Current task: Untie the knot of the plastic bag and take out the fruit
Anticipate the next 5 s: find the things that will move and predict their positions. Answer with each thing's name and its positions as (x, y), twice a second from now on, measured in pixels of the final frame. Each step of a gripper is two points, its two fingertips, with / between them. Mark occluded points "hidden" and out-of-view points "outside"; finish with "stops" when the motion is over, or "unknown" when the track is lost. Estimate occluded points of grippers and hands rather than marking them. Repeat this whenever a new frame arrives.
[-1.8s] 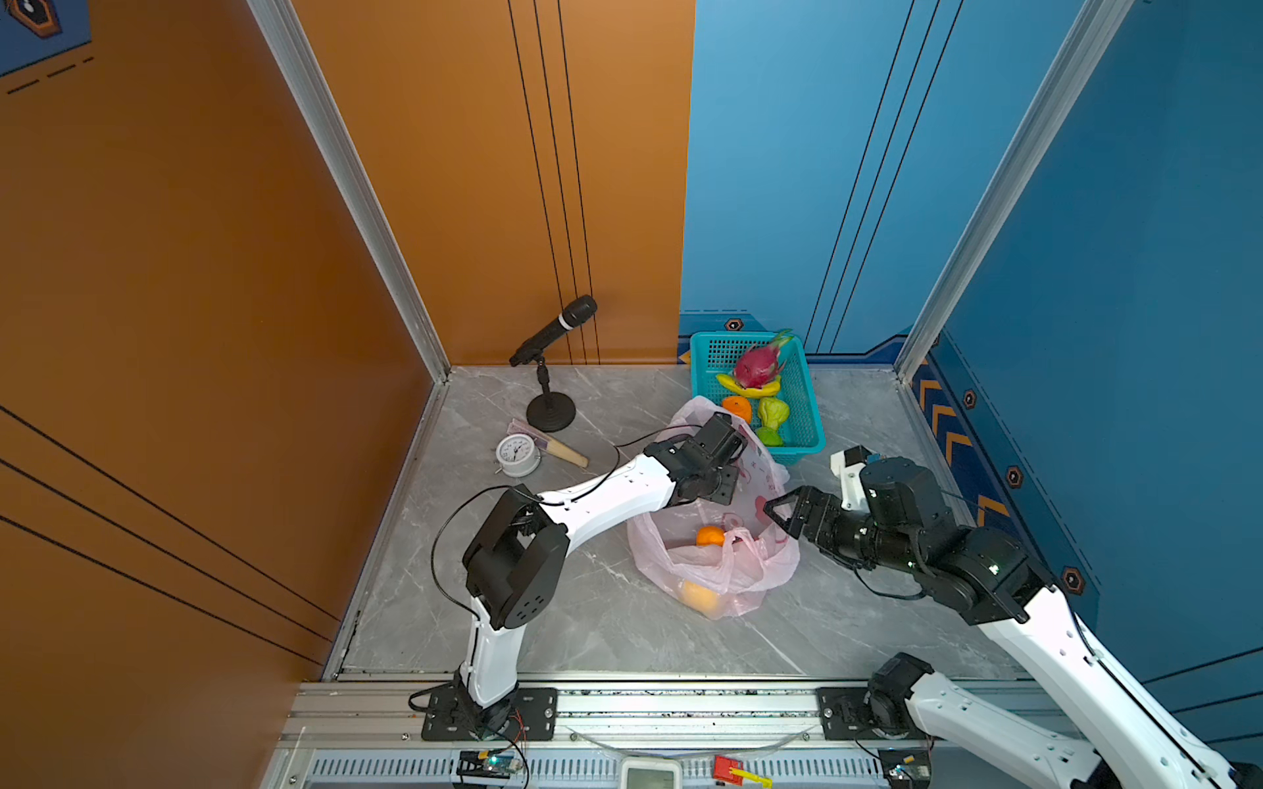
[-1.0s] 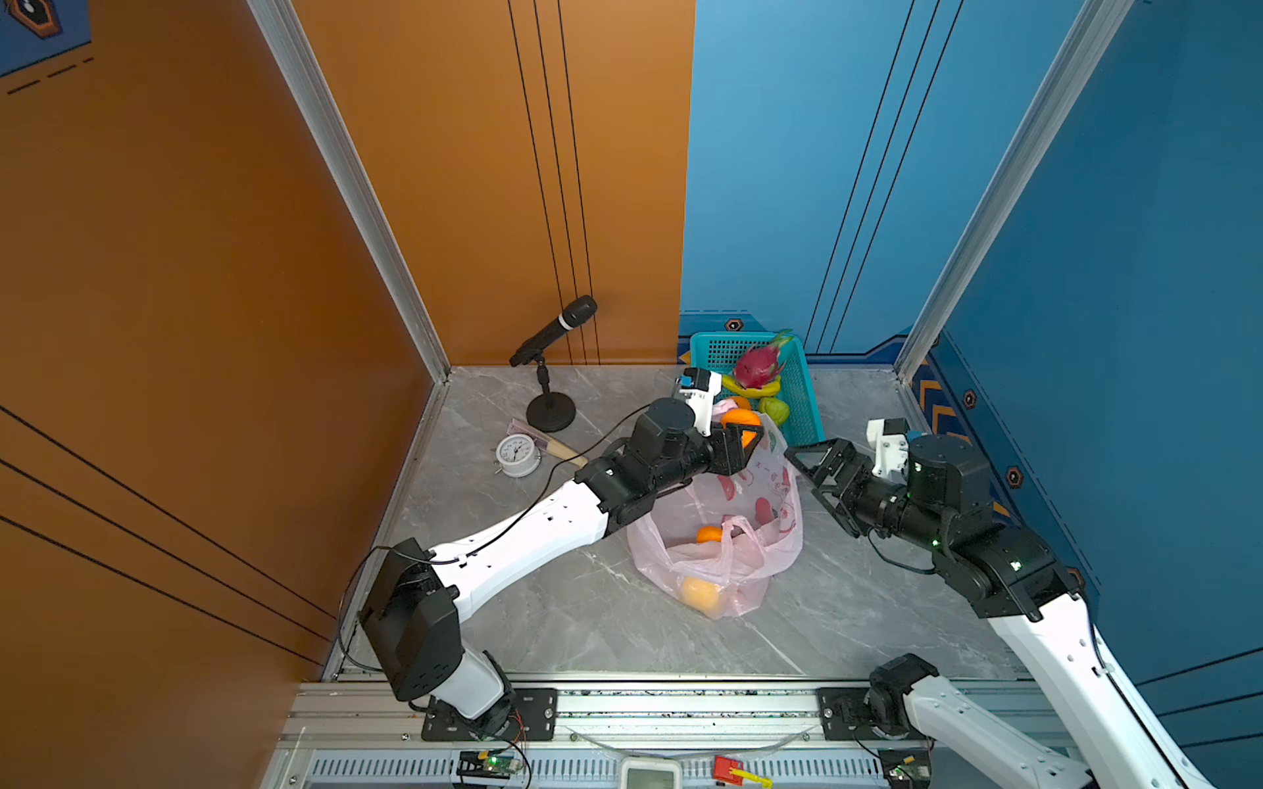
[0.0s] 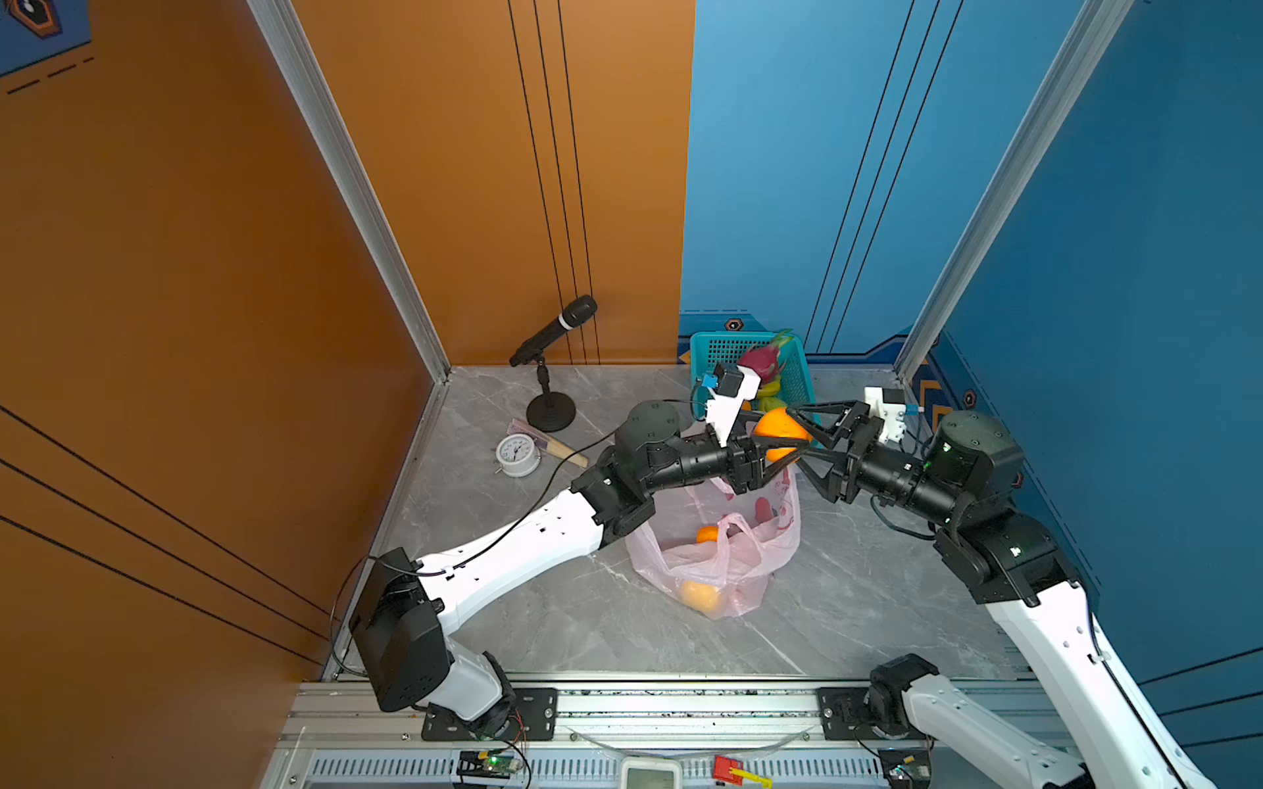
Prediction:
round orange: (782, 434) (789, 435) (789, 418) (767, 384) (738, 353) (727, 366) (720, 365) stops
robot's left gripper: (792, 427)/(808, 446) (796, 429)/(817, 457) (764, 418)/(797, 459) (680, 387)/(718, 413) (657, 396)/(694, 420) (646, 376)/(685, 393) (652, 359)/(691, 368) (650, 358)/(689, 365) (647, 374)/(686, 383) (665, 418)/(701, 439) (699, 479)/(729, 501)
robot's right gripper: (789, 409)/(788, 448) (782, 422)/(782, 448) (784, 399)/(787, 425) (758, 368)/(772, 391) (732, 338)/(748, 358) (719, 352)/(731, 372) (717, 350)/(726, 370) (714, 343)/(725, 370) (722, 332)/(738, 362) (761, 329)/(787, 361) (780, 439)/(813, 468)

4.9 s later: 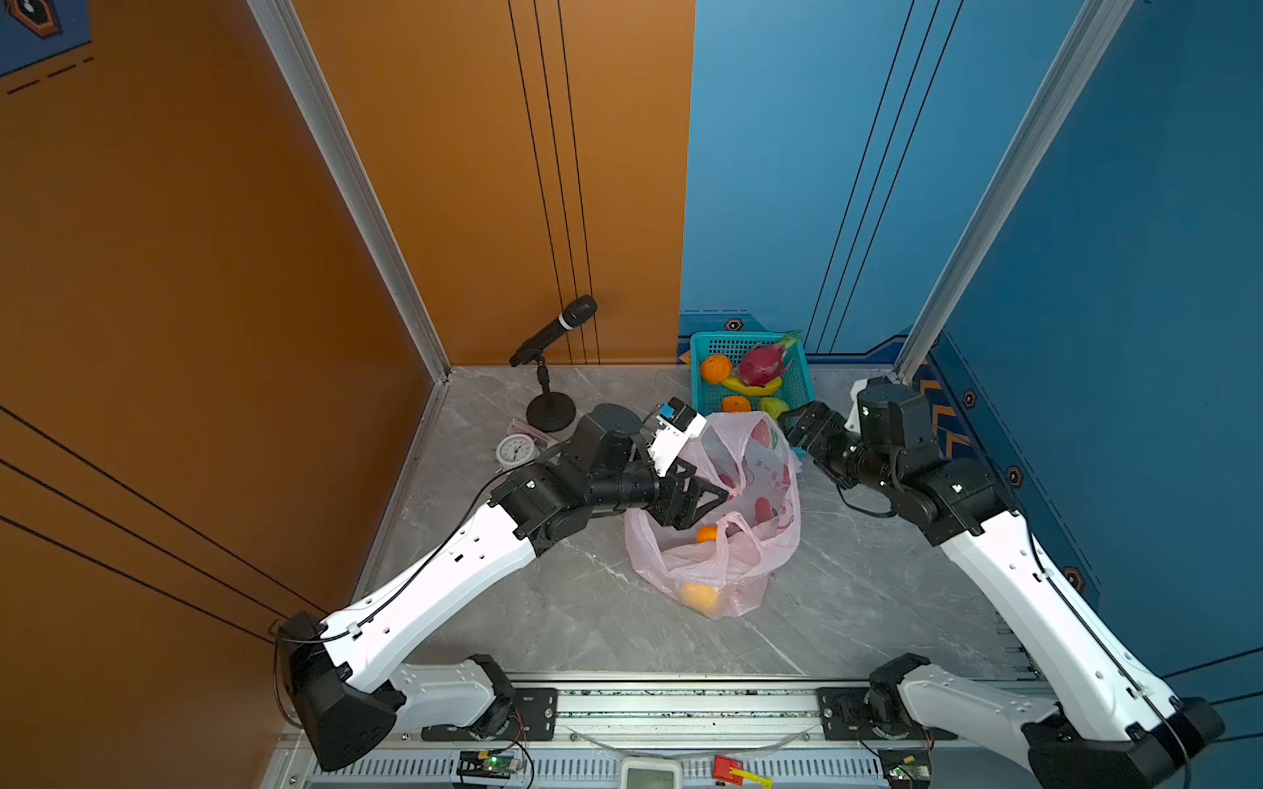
small orange: (710, 537) hidden hidden hidden hidden (740, 556) (741, 555) (723, 551) (728, 523) (759, 483) (781, 464)
robot's left gripper: (696, 472)/(726, 497) (705, 501)/(735, 517) (701, 513)/(731, 528) (695, 518)/(720, 529) (695, 524)/(726, 537) (693, 538)/(725, 550) (695, 545)/(722, 554) (701, 530)/(728, 539) (713, 505)/(739, 514) (750, 459)/(775, 474) (782, 437)/(802, 466)
robot's right gripper: (781, 417)/(813, 447) (769, 510)/(811, 534) (750, 551)/(785, 559) (758, 609)/(787, 606) (758, 619)/(788, 614) (758, 618)/(789, 613) (759, 613)/(792, 607) (757, 597)/(795, 593) (766, 532)/(811, 542) (786, 467)/(819, 496) (782, 434)/(801, 471)

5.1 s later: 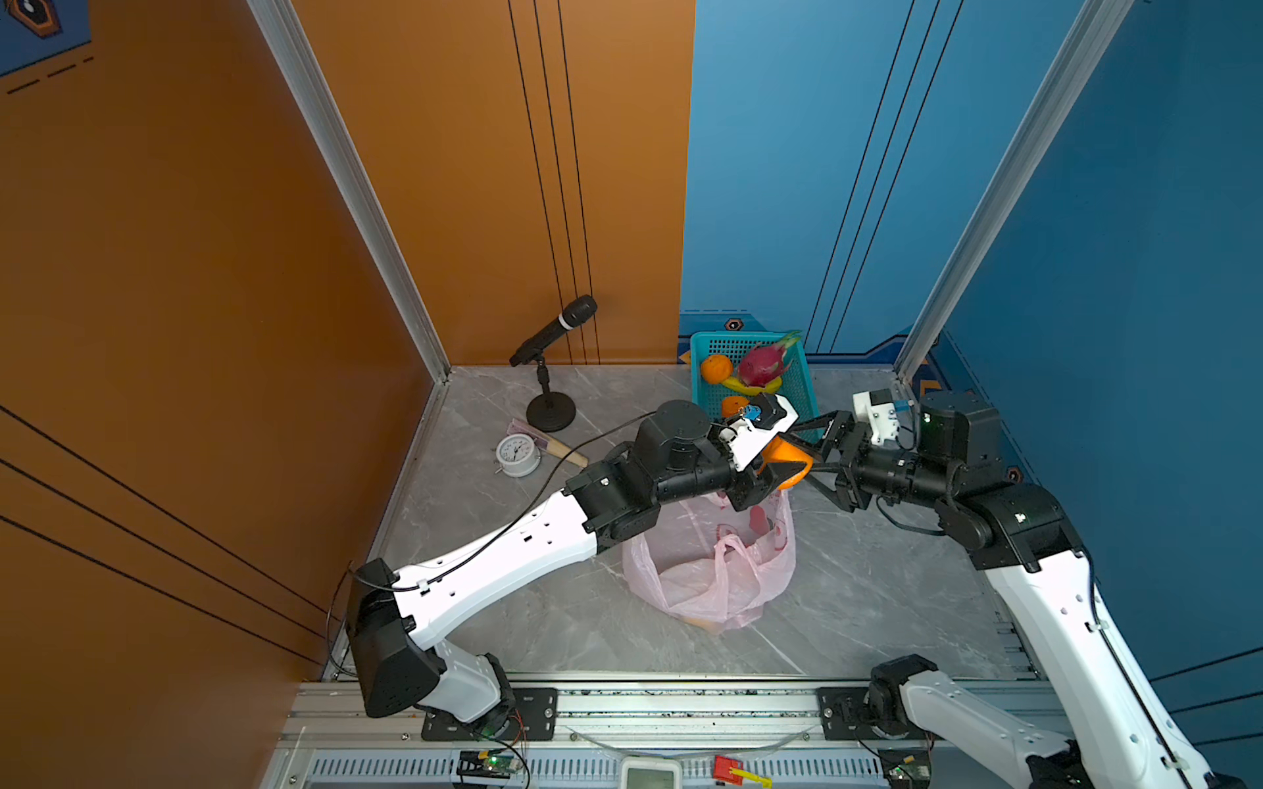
small orange: (785, 462) (782, 458) (756, 428) (744, 400) (732, 372) (762, 391) (785, 422) (791, 434) stops
robot's left gripper: (785, 437)/(804, 466) (783, 432)/(800, 463) (746, 386)/(775, 430) (679, 354)/(717, 392) (651, 355)/(691, 389) (658, 335)/(698, 363) (690, 333)/(725, 364) (734, 365)/(757, 410) (741, 402)/(759, 451) (726, 444)/(743, 505) (691, 473)/(721, 531)
robot's right gripper: (781, 433)/(798, 469) (773, 434)/(783, 455) (750, 411)/(761, 431) (742, 359)/(755, 379) (727, 344)/(739, 361) (761, 373)/(777, 387) (782, 406)/(801, 417) (785, 429)/(805, 437) (780, 421)/(810, 433) (783, 380)/(819, 396) (769, 422)/(808, 439)

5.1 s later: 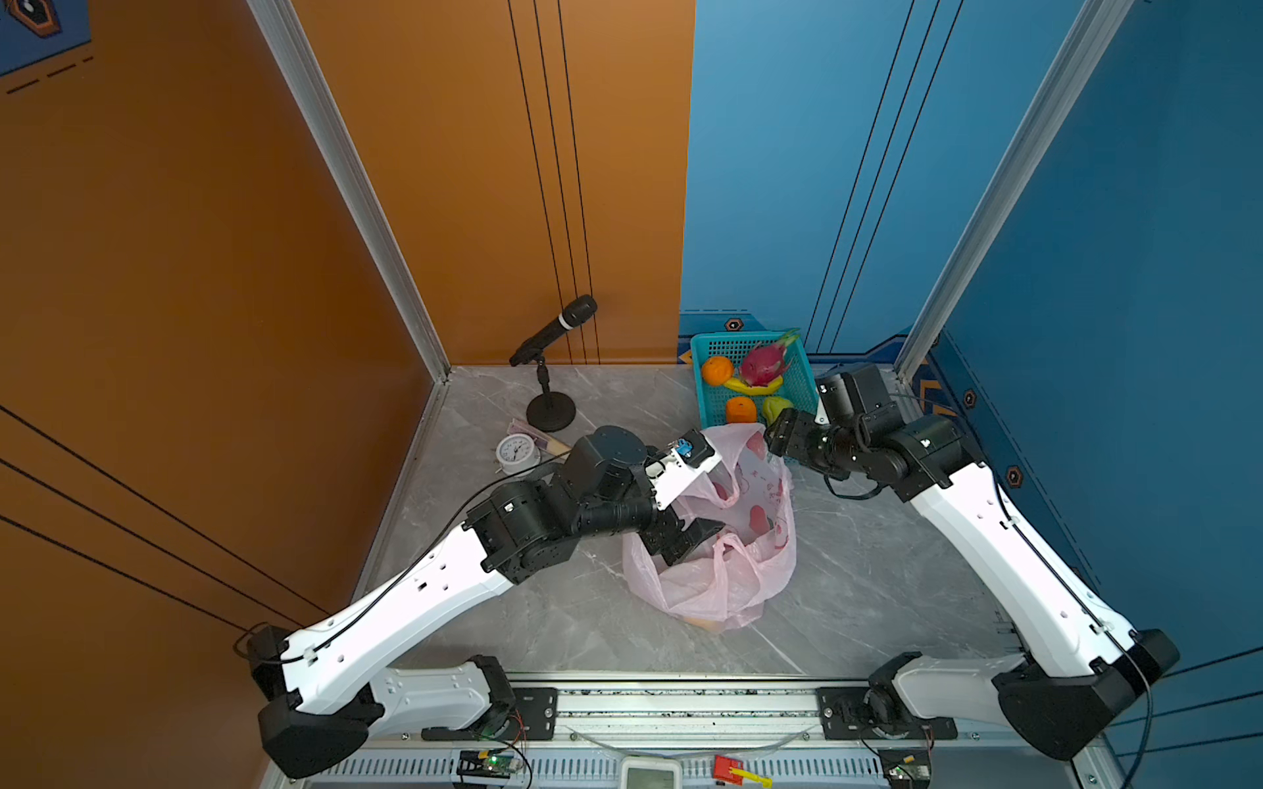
large orange: hidden hidden hidden (752, 558) (749, 565) (746, 566) hidden hidden (756, 542) (764, 518) (785, 473)
robot's left gripper: (689, 475)/(722, 527) (709, 501)/(740, 527) (715, 520)/(746, 542) (729, 521)/(760, 540) (734, 533)/(762, 548) (738, 550)/(765, 565) (739, 559)/(763, 571) (741, 555)/(760, 564) (741, 544)/(759, 551) (751, 511)/(769, 516) (776, 460)/(794, 463)
robot's right gripper: (767, 434)/(805, 450) (756, 503)/(804, 522) (748, 542)/(789, 557) (772, 582)/(791, 588) (769, 588)/(790, 594) (772, 587)/(794, 594) (775, 583)/(797, 590) (778, 578)/(800, 586) (783, 578)/(807, 587) (790, 536)/(823, 553) (811, 485)/(847, 488)

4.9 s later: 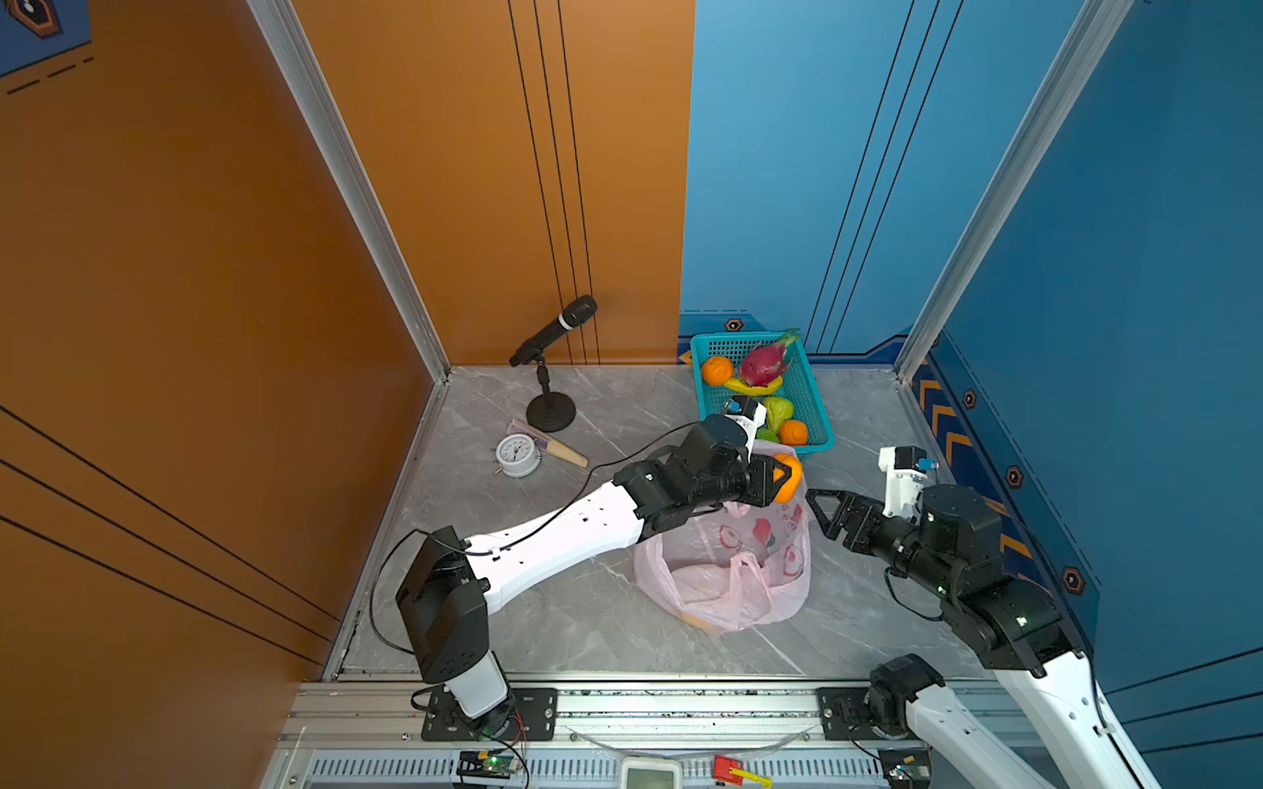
large orange: (782, 477) (797, 458) (799, 451) (799, 450) (799, 448) (813, 426) (785, 396) (776, 374) stops
robot's left gripper: (771, 468)/(789, 471) (788, 448)/(804, 450) (788, 439)/(804, 442) (787, 442)/(803, 445) (776, 440)/(805, 448) (734, 422)/(775, 440) (700, 425)/(745, 449) (699, 391)/(738, 410) (695, 372)/(732, 387) (683, 359)/(717, 371) (680, 350)/(715, 361)
robot's right gripper: (808, 493)/(841, 503) (804, 490)/(852, 460) (780, 486)/(817, 447) (776, 473)/(800, 442) (778, 467)/(797, 442) (788, 442)/(813, 423) (767, 407)/(791, 399) (762, 384)/(786, 381) (758, 377)/(780, 380) stops

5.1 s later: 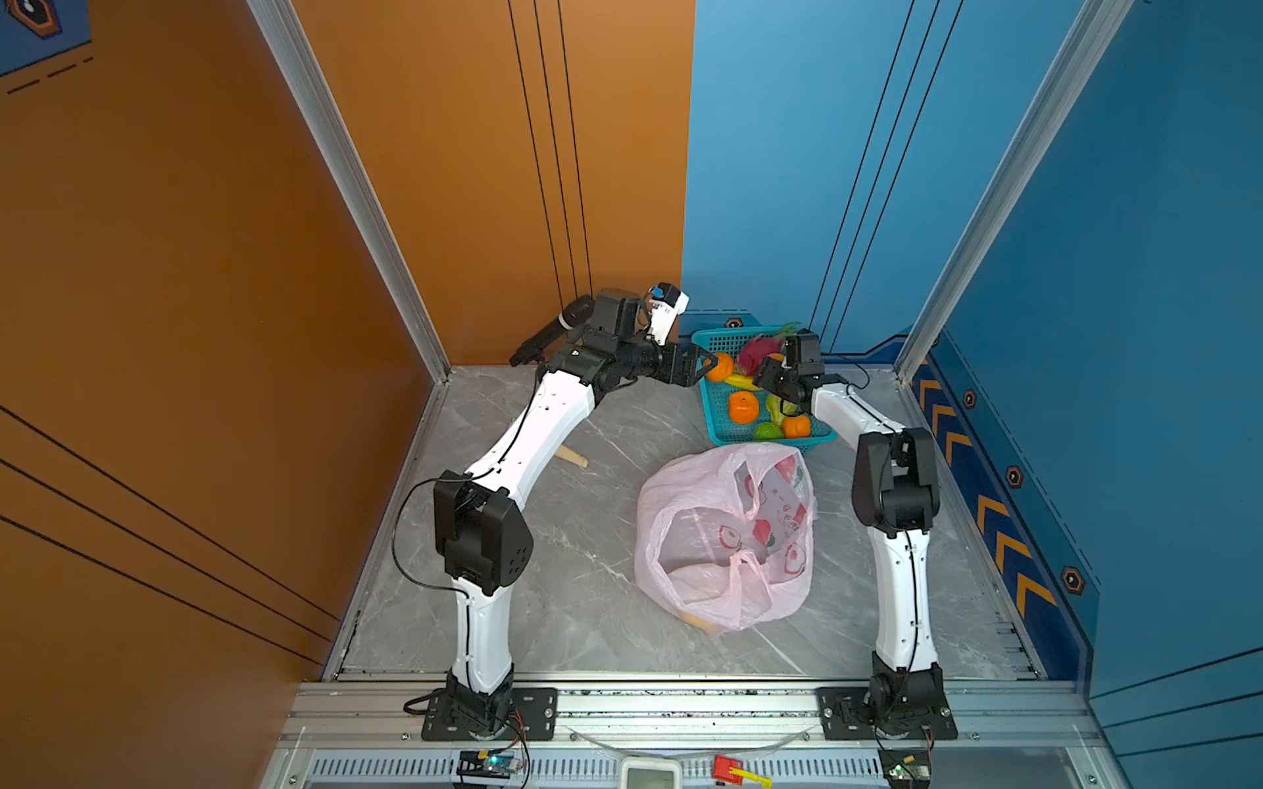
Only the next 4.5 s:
robot's left gripper: (681, 350)/(715, 361) (690, 354)/(725, 366) (722, 381)/(757, 398) (740, 416)/(778, 448) (741, 485)/(776, 513) (715, 515)/(748, 533) (687, 545)/(716, 555) (664, 589)/(690, 594) (674, 599)/(696, 602) (679, 595)/(707, 600)
robot's right gripper: (758, 370)/(783, 382) (765, 368)/(797, 384) (797, 343)/(835, 360) (813, 415)/(848, 428) (800, 494)/(830, 516) (755, 544)/(791, 588) (727, 573)/(770, 608) (745, 594)/(749, 597) (751, 542)/(752, 543) (771, 578)/(772, 578)

